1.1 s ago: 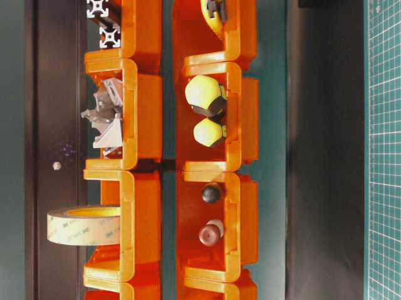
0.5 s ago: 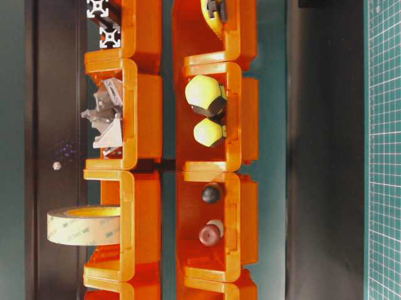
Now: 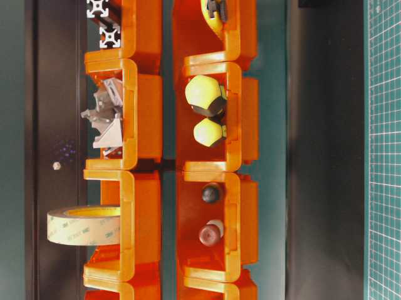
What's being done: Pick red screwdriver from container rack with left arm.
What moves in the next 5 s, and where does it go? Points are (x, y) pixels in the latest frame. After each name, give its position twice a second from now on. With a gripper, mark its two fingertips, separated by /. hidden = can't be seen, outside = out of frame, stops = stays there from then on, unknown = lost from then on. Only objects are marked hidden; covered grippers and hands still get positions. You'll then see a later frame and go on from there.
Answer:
red screwdriver: (213, 231) (213, 231) (213, 231) (213, 231) (213, 231) (213, 231) (213, 230) (196, 226) (117, 232) (125, 221) (235, 191)
black gripper: outside (105, 287)/(110, 292) (192, 259)/(196, 262) (194, 230)/(209, 237) (176, 225)/(236, 243) (188, 227)/(241, 241) (194, 225)/(237, 236) (178, 223)/(202, 230) (71, 237)/(96, 248) (70, 229)/(98, 245) (193, 194)/(225, 214)

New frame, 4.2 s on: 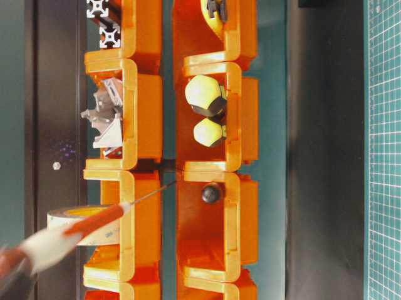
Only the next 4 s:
red screwdriver: (65, 238) (174, 208) (283, 177) (371, 152) (371, 147) hidden hidden hidden hidden
black gripper: (3, 249)/(28, 262) (125, 214)/(155, 231) (248, 178)/(282, 200) (347, 149)/(384, 174) (348, 145)/(384, 169) (353, 146)/(395, 216) (265, 176)/(304, 238) (170, 206)/(204, 235) outside

